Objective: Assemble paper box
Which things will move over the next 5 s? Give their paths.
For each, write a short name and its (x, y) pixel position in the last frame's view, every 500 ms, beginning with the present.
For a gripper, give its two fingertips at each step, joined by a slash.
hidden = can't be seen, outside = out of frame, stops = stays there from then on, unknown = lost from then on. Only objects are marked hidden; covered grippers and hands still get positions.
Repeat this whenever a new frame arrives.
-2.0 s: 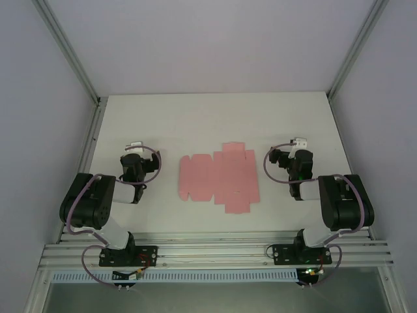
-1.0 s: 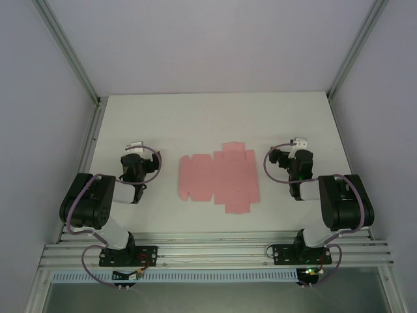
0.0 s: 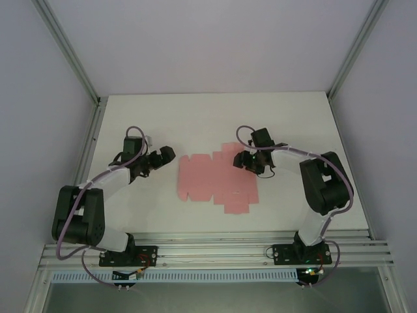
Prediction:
pink paper box: (221, 178) (216, 173) (214, 169) (215, 164) (219, 149) (221, 143) (224, 141) (228, 142) (217, 177) stops
robot's left gripper: (157, 161)/(173, 153) (171, 166)/(185, 158) (182, 163)/(189, 158) (187, 155)/(187, 155) (185, 143)/(185, 144) (185, 141)/(185, 141) (183, 141)/(184, 141) (143, 145)/(160, 140) (133, 161)/(152, 151) (140, 156)/(159, 147) (155, 144)/(173, 139)
robot's right gripper: (236, 164)/(247, 167) (235, 159)/(243, 163) (232, 156)/(240, 161) (234, 156)/(246, 161) (253, 148)/(266, 153) (255, 146)/(258, 146) (254, 145)/(255, 145) (254, 137)/(254, 136) (238, 158)/(238, 157) (226, 147)/(226, 147) (219, 146)/(219, 145)

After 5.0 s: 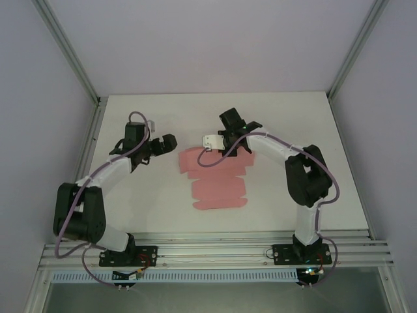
pink paper box: (218, 174) (216, 172) (216, 173) (216, 179) (213, 174) (214, 169) (212, 162) (210, 162) (211, 162) (214, 162) (216, 160)
robot's left gripper: (154, 145)/(173, 140) (170, 143)/(187, 143) (181, 146)/(197, 150) (183, 143)/(201, 150) (178, 138)/(199, 141) (149, 137)/(172, 132) (146, 163)/(164, 153) (173, 156)/(184, 150) (186, 155)/(193, 151) (193, 153)/(201, 152) (185, 158)/(200, 158)
robot's right gripper: (219, 146)/(219, 145) (218, 146)/(218, 145) (218, 148)/(218, 147) (220, 152)/(220, 152) (218, 149)/(219, 148) (224, 144)/(224, 144) (227, 139)/(227, 139) stops

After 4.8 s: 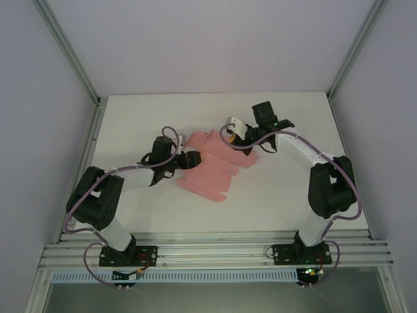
pink paper box: (216, 162) (216, 158) (218, 151) (219, 144) stops
robot's left gripper: (192, 155)/(202, 155) (172, 158)/(191, 157) (144, 159)/(166, 152) (158, 144)/(176, 139) (176, 123)/(189, 123) (192, 127)/(192, 127) (192, 130)/(192, 130) (192, 132)/(192, 132) (193, 132)/(193, 133) (191, 135)/(195, 137) (154, 126)/(173, 127)
robot's right gripper: (228, 143)/(228, 142) (224, 136)/(224, 136) (223, 125)/(223, 124) (222, 121)/(222, 120) (222, 123)/(222, 122) (224, 122)/(224, 120) (231, 122)/(231, 117) (231, 119)/(232, 114) (232, 119)/(232, 118) stops

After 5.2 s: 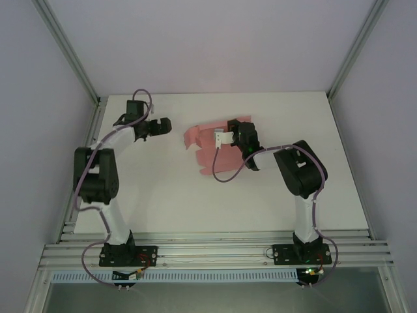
pink paper box: (220, 144) (223, 145) (225, 146) (225, 148) (225, 149) (224, 152) (222, 154) (220, 155) (219, 156) stops
robot's left gripper: (149, 127)/(169, 124) (188, 140)/(195, 141) (196, 139)/(200, 140) (200, 139)/(206, 140) (204, 139)/(210, 141) (201, 151)/(206, 153) (198, 150)/(203, 152) (197, 147)/(203, 149) (197, 145)/(198, 145) (193, 145)/(194, 145) (190, 145)/(190, 145)
robot's right gripper: (230, 120)/(230, 120) (231, 120)/(231, 120) (231, 120)/(231, 120) (232, 122)/(232, 122) (233, 122)/(233, 122) (231, 128)/(231, 128) (229, 131)/(229, 131) (228, 133)/(228, 133) (228, 134)/(228, 134) (227, 135)/(227, 135) (225, 135)/(225, 135)

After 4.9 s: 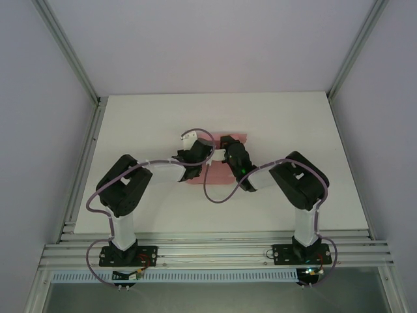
pink paper box: (216, 158) (214, 157) (213, 156) (212, 156) (217, 159) (221, 161) (221, 157) (216, 146) (216, 142) (218, 143) (218, 148)
robot's left gripper: (190, 145)/(190, 145) (189, 145)/(189, 145) (192, 146)/(192, 146) (191, 142)/(191, 142) (198, 141)/(198, 141) (203, 143)/(203, 143) (204, 144)/(204, 144) (191, 135)/(191, 135) (192, 133)/(192, 133) (195, 134)/(196, 134) (196, 135)/(196, 135)
robot's right gripper: (225, 135)/(225, 135) (224, 135)/(224, 135) (225, 136)/(226, 134) (232, 119)/(253, 100) (238, 134)/(261, 118) (241, 137)/(264, 122) (236, 137)/(260, 127) (277, 134)/(303, 136) (256, 135)/(266, 145) (239, 133)/(244, 138) (228, 139)/(240, 142)

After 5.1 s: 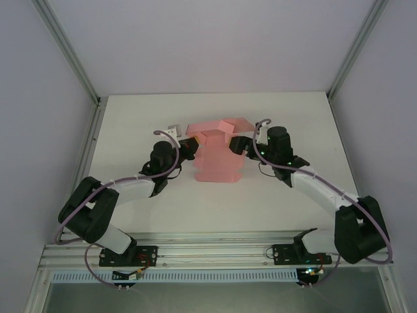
pink paper box: (218, 149) (214, 150) (215, 157) (212, 161) (213, 160) (214, 157) (216, 150) (219, 146) (220, 148) (214, 159) (194, 177)
robot's left gripper: (196, 136)/(196, 136) (192, 137)/(193, 137) (198, 144)/(198, 144) (198, 145)/(198, 145) (198, 145)/(198, 145) (198, 145)/(198, 145) (199, 145)/(199, 145) (200, 145)/(200, 145) (197, 145)/(197, 145) (195, 142)/(195, 142) (197, 157)/(197, 157)
robot's right gripper: (231, 139)/(245, 143) (256, 147)/(276, 148) (258, 133)/(266, 132) (235, 149)/(240, 144) (226, 150)/(234, 143) (225, 146)/(235, 137) (235, 133)/(236, 132) (239, 125)/(240, 125) (234, 133)/(243, 129) (234, 142)/(259, 133) (262, 145)/(288, 144)

